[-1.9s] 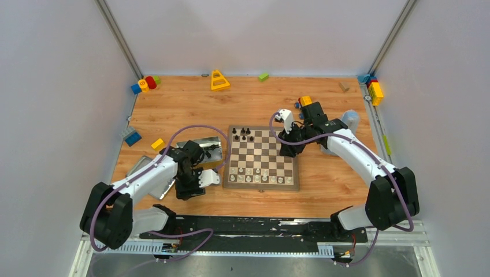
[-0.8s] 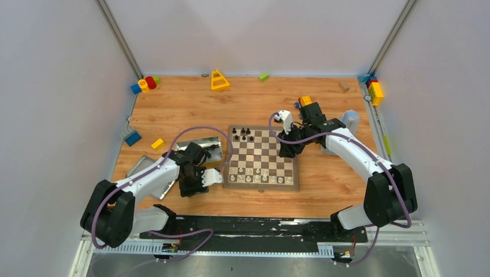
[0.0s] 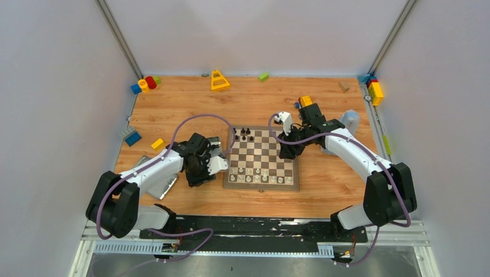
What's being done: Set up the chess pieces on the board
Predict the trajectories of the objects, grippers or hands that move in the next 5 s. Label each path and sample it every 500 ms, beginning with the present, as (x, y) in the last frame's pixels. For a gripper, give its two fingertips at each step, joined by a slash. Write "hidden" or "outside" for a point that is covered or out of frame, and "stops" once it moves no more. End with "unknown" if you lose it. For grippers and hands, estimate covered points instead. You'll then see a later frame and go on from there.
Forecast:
robot's left gripper: (197, 176)/(199, 186) (194, 173)/(196, 182) (195, 176)/(196, 179) (202, 171)/(202, 173) (230, 142)/(231, 144) (259, 156)/(259, 158) (262, 158)/(262, 163) (260, 157)/(260, 163) (260, 159)/(260, 161) (258, 162)/(258, 162) (261, 155)/(261, 155)
robot's right gripper: (280, 157)/(283, 153) (280, 157)/(282, 153) (280, 157)/(282, 153) (276, 151)/(279, 147) (281, 135)/(284, 132) (311, 129)/(316, 128) (311, 134)/(315, 132) (310, 134)/(314, 133) (309, 135)/(313, 134) (304, 138)/(307, 137) (279, 141)/(281, 140)

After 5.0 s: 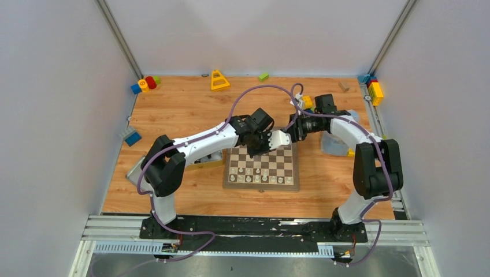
robot's left gripper: (261, 155)/(261, 155) (262, 153)/(262, 153) (262, 154)/(262, 154) (261, 154)/(261, 154) (260, 153)/(260, 153) (260, 153)/(260, 153) (260, 152)/(261, 153) (255, 142)/(259, 152) (252, 129)/(255, 138) (262, 127)/(263, 137) (224, 124)/(229, 134)
robot's right gripper: (277, 141)/(280, 140) (267, 147)/(269, 146) (264, 148)/(266, 147) (263, 150)/(265, 149) (262, 150)/(263, 150) (262, 150)/(263, 150) (262, 150)/(263, 150) (269, 146)/(270, 146) (274, 140)/(274, 140) (273, 132)/(273, 132) (275, 133)/(275, 132)

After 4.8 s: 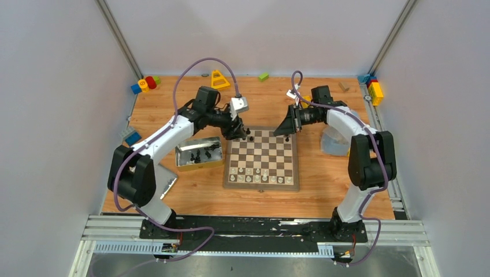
metal tin of chess pieces: (199, 153) (199, 153) (199, 153) (199, 153) (200, 156) (200, 159) (200, 160) (198, 158) (187, 153) stops
robot's left gripper: (243, 126)/(246, 136) (202, 127)/(208, 137) (182, 132)/(192, 143) (186, 135)/(191, 144) (188, 146)/(189, 147) (184, 158)/(184, 158) (183, 147)/(189, 150) (193, 143)/(195, 144) (170, 146)/(174, 146) (176, 145)/(181, 146) (193, 158)/(196, 160)
robot's right gripper: (274, 133)/(274, 133) (276, 135)/(276, 134) (279, 135)/(280, 134) (279, 136)/(280, 135) (279, 138)/(280, 137) (279, 141)/(280, 139) stops

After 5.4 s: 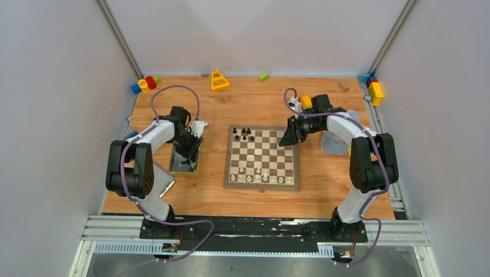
robot's left gripper: (192, 159)/(195, 161) (190, 162)/(193, 164) (191, 161)/(192, 161) (200, 145)/(201, 145) (237, 140)/(237, 141) (244, 143)/(244, 143) (243, 142)/(243, 143) (243, 143)/(243, 143) (243, 141)/(244, 145) (238, 130)/(244, 143) (237, 111)/(243, 120)
robot's right gripper: (280, 144)/(281, 143) (280, 144)/(281, 143) (280, 144)/(281, 143) (268, 135)/(269, 133) (253, 132)/(253, 132) (248, 134)/(249, 135) (245, 139)/(245, 140) (244, 142)/(245, 143) (245, 142)/(245, 142) (255, 139)/(255, 139) (261, 123)/(261, 123)

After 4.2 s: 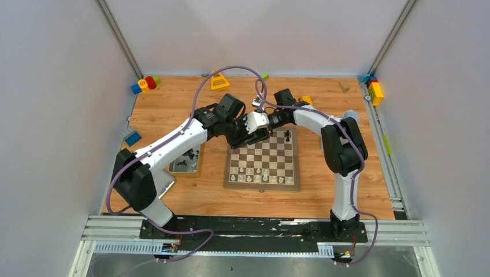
robot's left gripper: (243, 137)/(246, 146) (229, 120)/(237, 130) (247, 111)/(250, 116) (256, 112)/(256, 113) (260, 116)/(260, 116) (261, 117)/(261, 117) (261, 117)/(261, 117) (261, 120)/(261, 120) (267, 143)/(267, 143) (275, 159)/(275, 159) (274, 166)/(274, 166)
robot's right gripper: (248, 142)/(249, 142) (260, 132)/(260, 132) (262, 118)/(262, 118) (262, 116)/(262, 116) (263, 114)/(263, 115) (264, 114)/(263, 115) (264, 116)/(263, 116) (265, 116)/(264, 117) (298, 106)/(299, 107) (312, 112)/(315, 109) (318, 115)/(323, 110)

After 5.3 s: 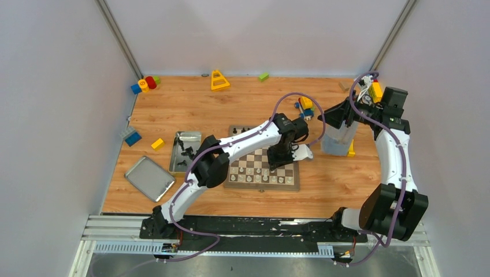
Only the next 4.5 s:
robot's left gripper: (272, 171)/(272, 171) (272, 171)/(272, 171) (273, 171)/(273, 172) (273, 171)/(273, 173) (273, 171)/(273, 174) (274, 173)/(274, 174) (274, 171)/(275, 175) (272, 160)/(272, 166) (215, 127)/(223, 139) (180, 132)/(190, 145)

